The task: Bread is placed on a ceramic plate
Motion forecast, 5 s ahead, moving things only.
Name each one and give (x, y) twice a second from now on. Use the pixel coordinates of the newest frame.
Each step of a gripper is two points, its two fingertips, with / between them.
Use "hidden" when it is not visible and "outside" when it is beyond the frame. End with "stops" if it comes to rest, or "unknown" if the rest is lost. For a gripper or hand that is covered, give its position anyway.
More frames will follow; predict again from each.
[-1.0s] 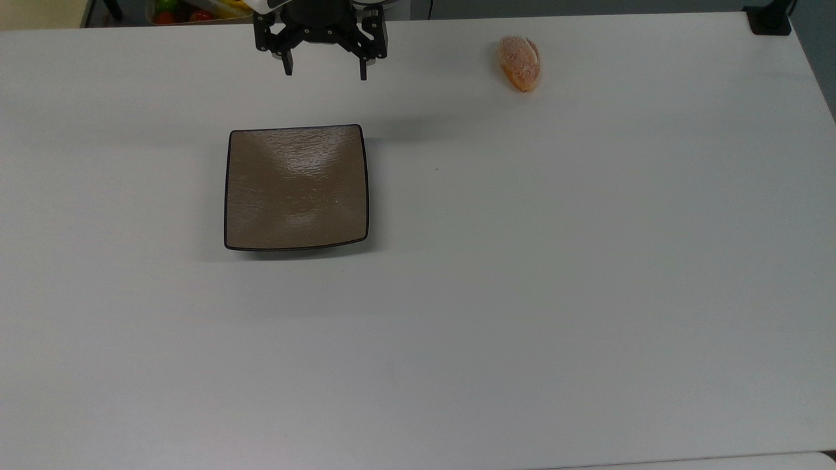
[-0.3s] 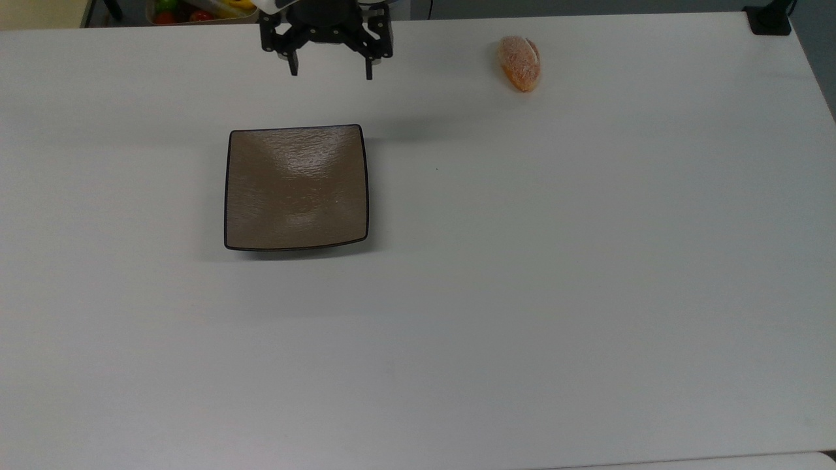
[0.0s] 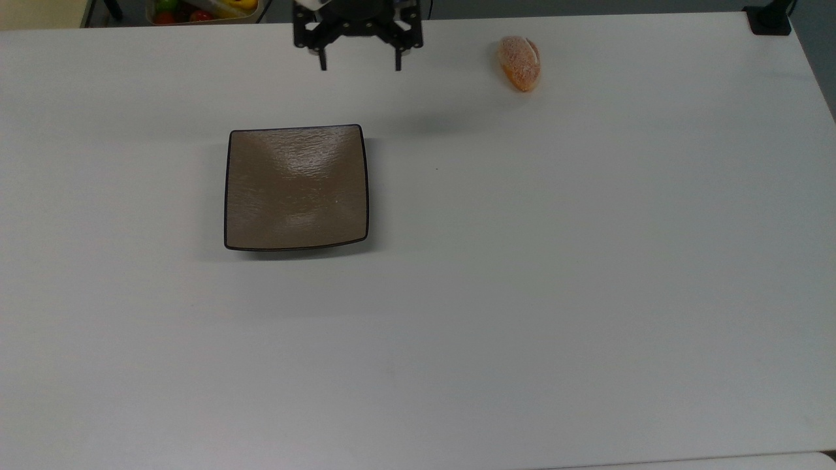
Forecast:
small bread roll: (520, 64) (520, 64) (520, 64) (520, 64) (520, 64) (521, 63) (523, 62) (514, 73) (461, 102) (382, 134) (329, 165)
gripper: (327, 65)/(394, 65) (399, 30)/(459, 22) (458, 18)/(509, 3) (493, 31)/(537, 11) (506, 59)/(549, 39) (512, 60)/(548, 42) (523, 57)/(535, 51) (523, 62)/(536, 57) (460, 99)/(476, 96) (368, 123)/(385, 123) (323, 162)/(341, 163)

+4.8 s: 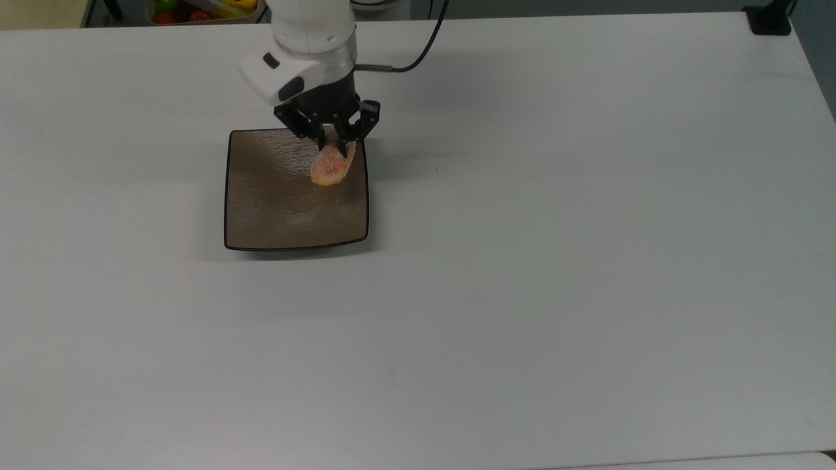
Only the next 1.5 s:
small bread roll: (333, 157) (319, 183) (296, 188) (279, 184)
gripper: (327, 151)/(345, 152) (316, 180)/(351, 182) (301, 178)/(359, 181) (295, 173)/(354, 178)

